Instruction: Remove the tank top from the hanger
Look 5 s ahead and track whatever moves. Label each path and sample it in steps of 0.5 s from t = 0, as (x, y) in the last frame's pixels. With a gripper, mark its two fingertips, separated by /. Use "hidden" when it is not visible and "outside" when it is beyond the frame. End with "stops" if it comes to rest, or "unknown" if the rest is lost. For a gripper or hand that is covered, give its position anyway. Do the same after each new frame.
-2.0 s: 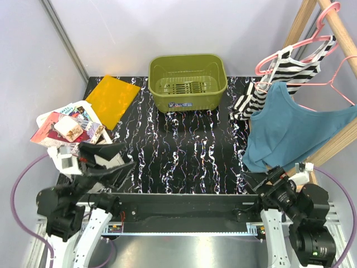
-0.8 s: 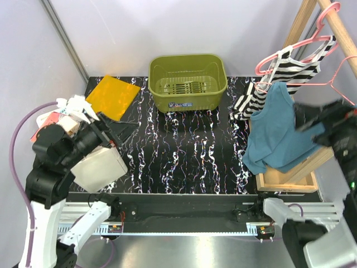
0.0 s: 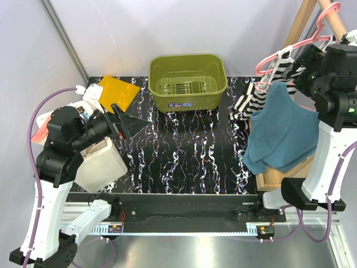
blue tank top: (290, 131) (290, 131) (290, 131) (291, 132) (291, 133) (291, 133) (294, 135) (294, 138) (288, 146) (272, 157) (261, 157)
thin pink wire hanger: (318, 94) (318, 94) (319, 93) (320, 94) (320, 94) (320, 94) (319, 93) (317, 96) (305, 108) (267, 127) (244, 127)
robot's left gripper: (135, 120)/(149, 121) (137, 120)/(150, 119) (137, 120)/(151, 119) (139, 119)/(152, 117) (140, 121)/(152, 119) (141, 122)/(152, 120) (144, 133)/(154, 128) (153, 132)/(162, 128) (176, 130)/(188, 129) (185, 131)/(197, 132) (182, 137)/(193, 140)
robot's right gripper: (287, 70)/(308, 86) (287, 89)/(305, 106) (289, 82)/(306, 101) (300, 74)/(313, 94) (299, 75)/(308, 92) (300, 76)/(306, 85) (302, 76)/(304, 79) (300, 82)/(300, 83) (278, 101)/(278, 101) (243, 134)/(243, 134) (225, 137)/(225, 137)

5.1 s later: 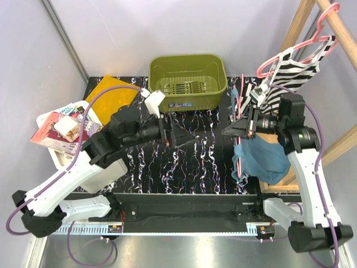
blue tank top: (259, 156) (250, 146) (224, 133) (200, 131) (202, 141) (202, 142) (203, 139) (205, 135) (209, 136) (207, 141) (204, 138)
thin pink wire hanger: (240, 126) (228, 115) (216, 106) (212, 113) (214, 120) (216, 122) (219, 129) (221, 136) (222, 138) (219, 118) (211, 92)
robot's left gripper: (183, 134)/(195, 137) (188, 102)/(201, 102) (169, 99)/(184, 100) (177, 96)/(188, 96) (183, 96)/(195, 98) (191, 97)/(200, 99) (200, 93)/(200, 93) (196, 79)/(196, 79) (191, 80)/(191, 80) (190, 90)/(190, 90) (182, 95)/(182, 95)
robot's right gripper: (222, 132)/(222, 132) (215, 125)/(215, 125) (197, 104)/(197, 104) (202, 131)/(202, 131) (203, 132)/(203, 132) (204, 131)/(204, 131) (207, 136)/(207, 136) (215, 155)/(215, 155) (216, 155)/(215, 155) (209, 134)/(209, 134) (198, 107)/(198, 107)

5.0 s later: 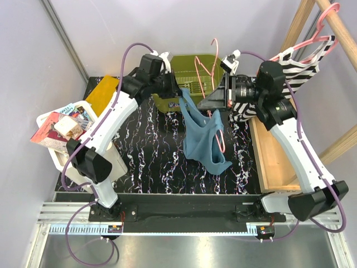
blue tank top: (204, 138) (204, 146) (204, 145) (204, 145) (204, 145) (204, 145) (204, 146) (203, 149) (201, 148) (199, 150) (198, 153)
thin pink wire hanger: (211, 92) (205, 83) (206, 83) (209, 83) (210, 85) (211, 85) (213, 84) (223, 72) (225, 61) (246, 97) (274, 121)
robot's left gripper: (182, 95)/(182, 95) (165, 99)/(180, 98) (175, 123)/(185, 128) (185, 112)/(195, 117) (195, 114)/(206, 119) (203, 116)/(207, 118) (201, 117)/(201, 117) (191, 124)/(191, 124) (182, 123)/(182, 123) (186, 124)/(186, 124) (184, 126)/(189, 126)
robot's right gripper: (198, 107)/(198, 107) (189, 91)/(189, 92) (192, 91)/(192, 91) (194, 92)/(194, 92) (194, 93)/(194, 93) (194, 93)/(194, 93) (196, 93)/(196, 93) (205, 81)/(205, 81) (201, 62)/(201, 62) (224, 113)/(224, 113) (246, 129)/(246, 129)

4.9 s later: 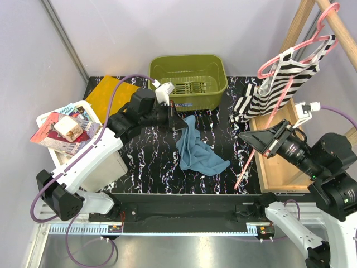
blue tank top: (199, 151) (196, 156) (195, 157) stops
thin pink wire hanger: (267, 128) (291, 105) (304, 84) (311, 74) (316, 79) (321, 87) (328, 90) (330, 93) (331, 94) (332, 92) (331, 90)
robot's left gripper: (187, 126)/(187, 126) (180, 128)/(188, 128) (175, 132)/(183, 132) (172, 139)/(180, 139) (172, 140)/(180, 141) (172, 139)/(183, 140) (174, 139)/(186, 140) (172, 142)/(185, 144) (178, 145)/(193, 149) (189, 148)/(202, 156) (190, 157)/(201, 165)
robot's right gripper: (240, 132)/(240, 132) (256, 107)/(256, 107) (277, 73)/(277, 74) (288, 53)/(288, 54) (303, 56)/(303, 56) (292, 62)/(289, 74) (283, 81)/(285, 104) (273, 106)/(285, 126) (283, 121)/(304, 137) (285, 122)/(308, 135) (279, 125)/(301, 137)

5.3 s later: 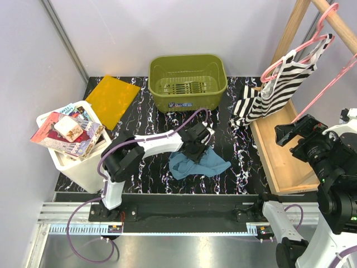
blue tank top: (196, 160) (195, 162) (200, 140) (206, 87) (190, 73) (194, 89) stops
robot's left gripper: (192, 159)/(198, 163) (191, 163)/(193, 164) (201, 136)/(203, 137) (202, 78)/(204, 78) (187, 60)/(189, 60) (178, 66)/(193, 61) (169, 81)/(186, 80) (169, 140)/(183, 143) (168, 142)/(182, 148) (166, 138)/(180, 146) (164, 134)/(178, 144)
robot's right gripper: (278, 126)/(300, 138) (268, 135)/(286, 147) (260, 140)/(278, 150) (266, 136)/(287, 141) (277, 123)/(299, 131) (272, 115)/(295, 123) (271, 112)/(293, 119) (267, 99)/(286, 111) (283, 61)/(301, 79) (283, 55)/(300, 74) (275, 55)/(296, 69)

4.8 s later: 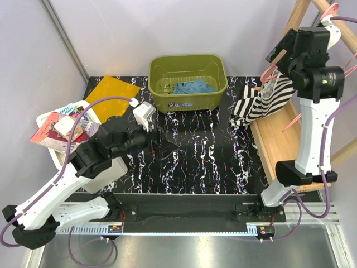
black and white striped tank top: (278, 87) (278, 87) (277, 88) (276, 87) (269, 92) (252, 105) (228, 124) (202, 135) (195, 138) (197, 141) (199, 149)
thick pink plastic hanger: (301, 51) (301, 51) (302, 52) (302, 51) (294, 56) (268, 79) (235, 111) (217, 116) (212, 117) (212, 120) (216, 129)
robot's left gripper: (164, 137)/(178, 146) (161, 132)/(177, 142) (160, 132)/(176, 143) (161, 131)/(176, 142) (161, 131)/(177, 142) (165, 132)/(180, 143) (173, 131)/(188, 140) (163, 120)/(180, 127) (151, 105)/(171, 108) (166, 104)/(182, 108) (172, 108)/(183, 111)
robot's right gripper: (273, 55)/(294, 70) (279, 54)/(295, 64) (289, 58)/(292, 60) (294, 54)/(296, 55) (292, 57)/(294, 58) (275, 79)/(277, 80) (243, 118)/(244, 118) (229, 127)/(229, 127) (228, 126)/(228, 127) (228, 130)/(228, 130) (229, 138)/(229, 138)

